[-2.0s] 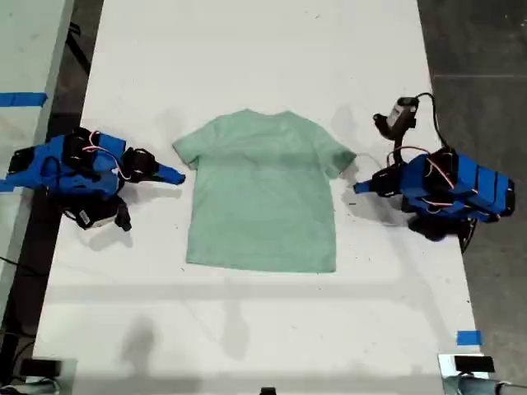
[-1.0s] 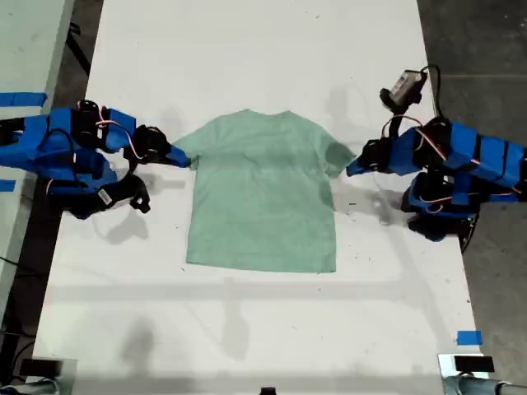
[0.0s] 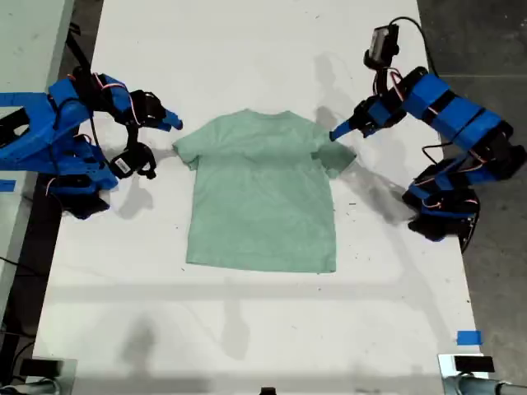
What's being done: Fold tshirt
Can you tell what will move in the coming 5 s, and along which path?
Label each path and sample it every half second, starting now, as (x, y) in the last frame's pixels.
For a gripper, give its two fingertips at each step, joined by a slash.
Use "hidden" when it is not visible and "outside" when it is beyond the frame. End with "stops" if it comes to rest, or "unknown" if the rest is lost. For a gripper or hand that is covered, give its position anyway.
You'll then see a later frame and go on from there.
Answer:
green t-shirt: (263, 191) (263, 191) (263, 191) (268, 189) (278, 185) (272, 188) (267, 188) (267, 188) (267, 188) (257, 183) (248, 177)
robot's left gripper: (172, 128)/(177, 127) (171, 135)/(175, 134) (170, 139)/(174, 138) (169, 139)/(173, 139) (169, 140)/(173, 139) (169, 140)/(173, 139) (168, 140)/(184, 138) (174, 129)/(183, 128) (185, 135)/(205, 135) (187, 135)/(190, 135) (193, 106)/(194, 106)
robot's right gripper: (363, 133)/(339, 136) (362, 141)/(337, 147) (359, 148)/(335, 155) (357, 148)/(355, 148) (341, 128)/(341, 128) (295, 162)/(294, 163) (306, 140)/(287, 146) (331, 131)/(315, 136) (342, 136)/(328, 140) (348, 136)/(335, 140) (352, 138)/(338, 142)

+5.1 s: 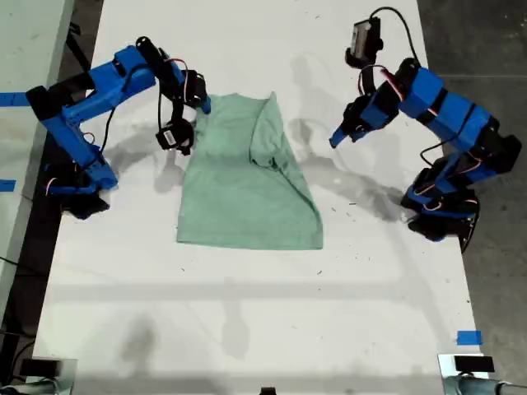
robot's left gripper: (206, 109)/(207, 109) (250, 124)/(251, 124) (254, 113)/(276, 114) (225, 154)/(245, 155) (204, 185)/(223, 186) (201, 185)/(218, 184) stops
robot's right gripper: (351, 138)/(338, 141) (351, 140)/(338, 142) (349, 145)/(336, 148) (331, 175)/(321, 180) (329, 202)/(310, 211) (328, 214)/(311, 221) (328, 217)/(318, 220) (325, 222)/(319, 224) (324, 219)/(323, 219) (301, 215)/(300, 215) (282, 226)/(265, 232)

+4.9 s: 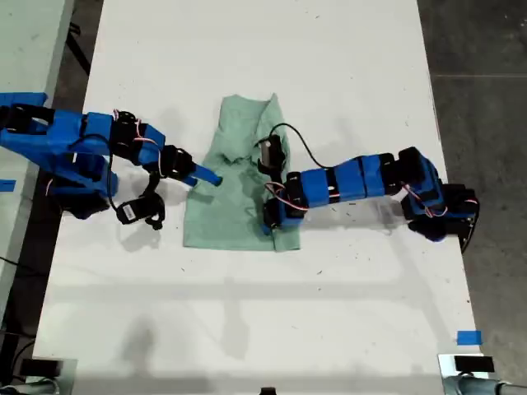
green t-shirt: (245, 179) (245, 179) (245, 179) (245, 179) (243, 179) (233, 181) (229, 182) stops
robot's left gripper: (199, 184)/(216, 184) (185, 192)/(204, 192) (176, 215)/(194, 216) (183, 221)/(189, 221) (184, 219)/(184, 219) (165, 198)/(166, 198) (161, 194)/(176, 189) (160, 203)/(178, 202) (168, 214)/(181, 213) (168, 221)/(176, 220) (165, 221)/(179, 220)
robot's right gripper: (278, 227)/(269, 230) (298, 200)/(279, 208) (311, 183)/(293, 190) (314, 184)/(296, 191) (316, 185)/(298, 192) (315, 186)/(298, 193) (315, 187)/(297, 194) (314, 190)/(297, 197) (314, 192)/(297, 199) stops

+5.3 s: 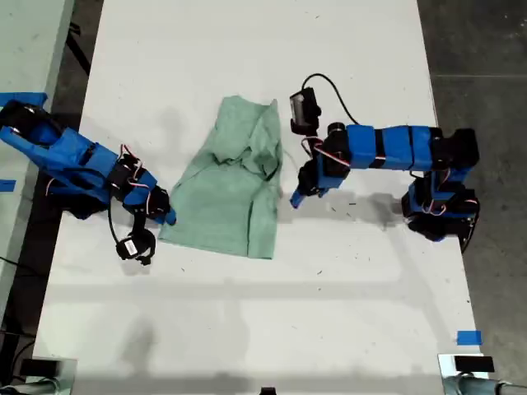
green t-shirt: (229, 183) (233, 184) (241, 184) (244, 184) (244, 184) (244, 184) (245, 188) (246, 193) (248, 199) (247, 188) (247, 173)
robot's left gripper: (167, 224)/(170, 224) (187, 229)/(188, 229) (231, 237)/(232, 237) (221, 225)/(243, 232) (207, 240)/(223, 242) (209, 254)/(226, 257) (206, 255)/(222, 259) (208, 253)/(209, 253) (222, 269)/(223, 269) (240, 190)/(241, 191) (229, 154)/(230, 154)
robot's right gripper: (318, 194)/(300, 202) (317, 195)/(300, 202) (318, 199)/(301, 207) (320, 202)/(302, 209) (304, 229)/(285, 237) (288, 242)/(268, 252) (288, 245)/(269, 254) (283, 250)/(282, 250) (289, 256)/(288, 257) (272, 181)/(271, 182) (274, 150)/(272, 150)

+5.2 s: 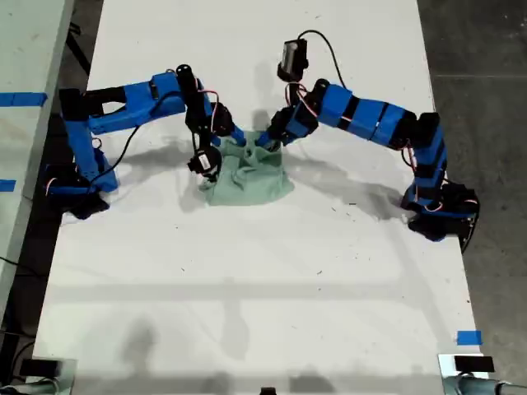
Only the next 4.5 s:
robot's left gripper: (223, 144)/(238, 144) (189, 116)/(207, 109) (189, 176)/(193, 174) (178, 210)/(178, 210) (175, 212)/(175, 212) (176, 211)/(176, 211) (177, 211)/(180, 209) (177, 205)/(180, 202) (179, 191)/(182, 189) (179, 191)/(182, 189)
robot's right gripper: (281, 142)/(263, 144) (335, 123)/(313, 124) (351, 177)/(341, 179) (363, 202)/(363, 202) (337, 194)/(337, 194) (264, 195)/(264, 195) (261, 154)/(261, 154) (289, 93)/(289, 93) (352, 150)/(352, 150) (357, 200)/(356, 200)

